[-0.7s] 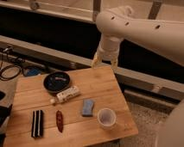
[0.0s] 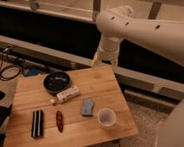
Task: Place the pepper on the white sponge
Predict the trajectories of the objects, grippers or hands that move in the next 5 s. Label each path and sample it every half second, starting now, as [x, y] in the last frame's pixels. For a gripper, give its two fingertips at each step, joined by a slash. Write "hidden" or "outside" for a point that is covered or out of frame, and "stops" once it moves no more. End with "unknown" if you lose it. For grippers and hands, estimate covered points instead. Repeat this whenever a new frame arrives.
robot's right gripper: [93, 69]/[114, 70] [93, 69]/[114, 70] [93, 69]/[114, 70] [91, 70]/[112, 71] [82, 73]/[104, 73] [79, 74]/[100, 73] [76, 75]/[98, 74] [73, 76]/[95, 74] [69, 77]/[91, 75] [69, 78]/[90, 76] [65, 90]/[86, 88]

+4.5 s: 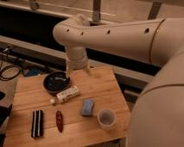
robot's right gripper: [69, 78]/[90, 76] [65, 90]/[86, 88] [61, 100]/[81, 96] [55, 102]/[76, 98] [48, 110]/[70, 105] [46, 113]/[67, 108] [44, 115]/[65, 109] [41, 117]/[62, 111] [40, 120]/[61, 113] [43, 122]/[63, 116] [48, 124]/[67, 120]

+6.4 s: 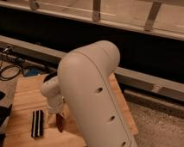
dark red pepper: [60, 121] [63, 118] [66, 114] [70, 110] [73, 106] [77, 102] [80, 99] [83, 95] [85, 97] [83, 100] [85, 101]
robot's right gripper: [47, 124]/[64, 119] [56, 123]/[60, 122] [56, 121]/[58, 120] [55, 111]/[56, 111] [65, 99]/[67, 99] [76, 97]/[77, 97] [79, 95]/[80, 95] [82, 95]/[83, 95] [84, 97]/[85, 97] [82, 98]/[84, 99] [83, 100]/[85, 100]

